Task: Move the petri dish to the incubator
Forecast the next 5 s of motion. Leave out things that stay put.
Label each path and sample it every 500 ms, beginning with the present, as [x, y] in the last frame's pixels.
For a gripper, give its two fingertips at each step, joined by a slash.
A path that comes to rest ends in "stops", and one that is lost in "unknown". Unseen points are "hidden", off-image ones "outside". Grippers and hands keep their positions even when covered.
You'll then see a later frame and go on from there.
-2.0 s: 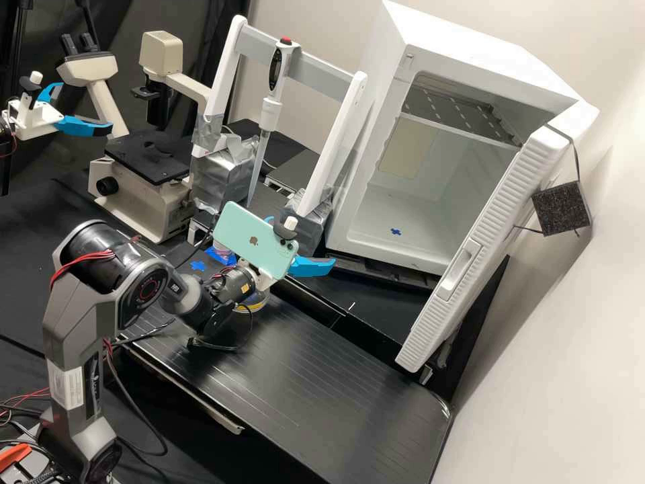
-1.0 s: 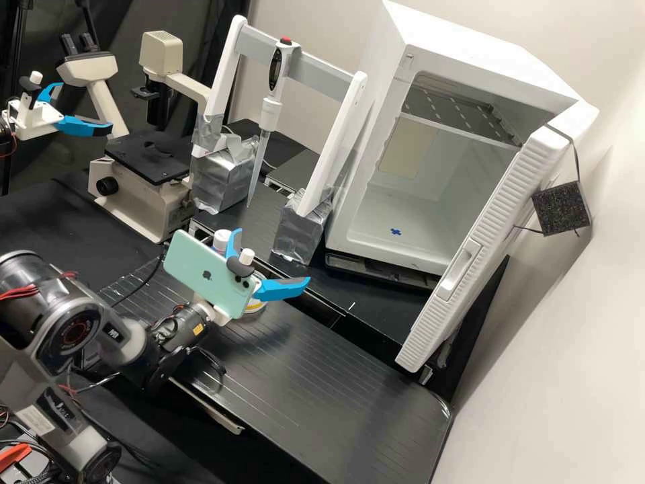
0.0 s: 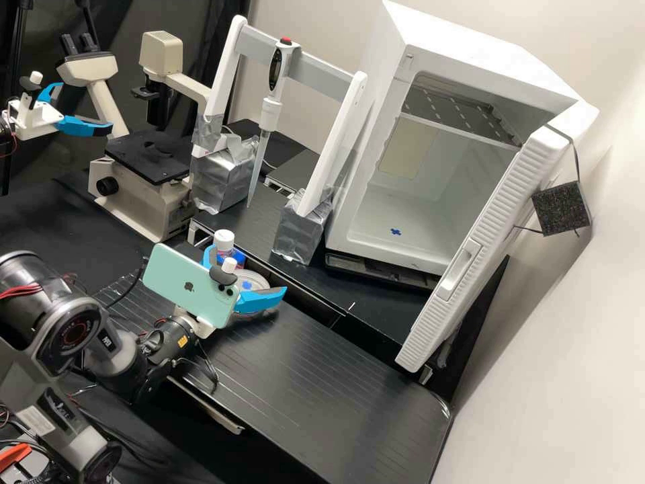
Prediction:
clear petri dish with yellow contents: [247, 291] [247, 291] [249, 289] [251, 287] [254, 288] [257, 291] [260, 293] [264, 294] stops
robot's right gripper: [282, 292]/[213, 249] [282, 281]/[208, 238] [281, 296]/[210, 254] [284, 301]/[213, 263] [280, 300]/[207, 261] [286, 312]/[216, 270] [307, 319]/[244, 270] [306, 318]/[244, 268] [306, 317]/[246, 266] [305, 314]/[243, 264] [322, 320]/[256, 261]

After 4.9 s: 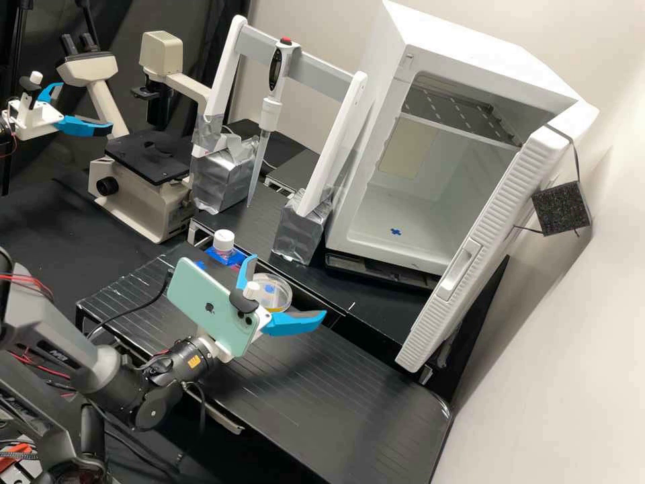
clear petri dish with yellow contents: [268, 294] [268, 294] [268, 294] [268, 294] [269, 294] [269, 294] [271, 294] [296, 296] [355, 280] [389, 251] [408, 233]
robot's right gripper: [319, 318]/[253, 262] [300, 293]/[227, 246] [294, 307]/[231, 258] [293, 316]/[234, 265] [296, 306]/[249, 273] [296, 306]/[249, 274] [296, 307]/[249, 273] [315, 320]/[271, 279] [390, 293]/[350, 247] [433, 262]/[395, 222] [440, 241]/[400, 205]

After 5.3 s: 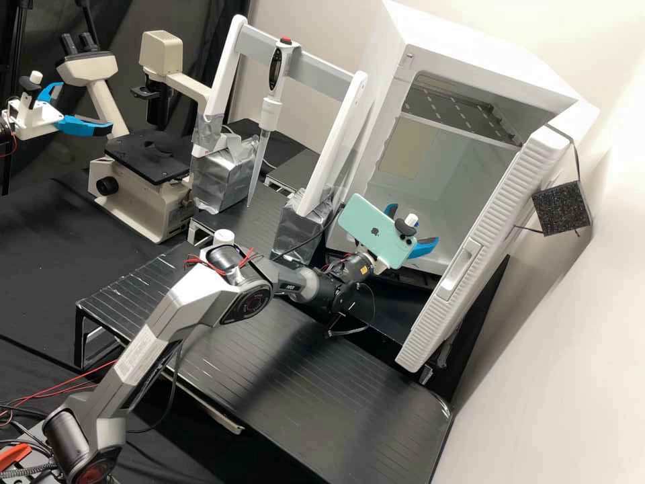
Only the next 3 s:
robot's right gripper: [435, 241]/[395, 207] [428, 239]/[387, 208] [432, 249]/[377, 208] [428, 253]/[372, 212] [421, 264]/[362, 220] [415, 302]/[356, 245] [347, 335]/[293, 264]

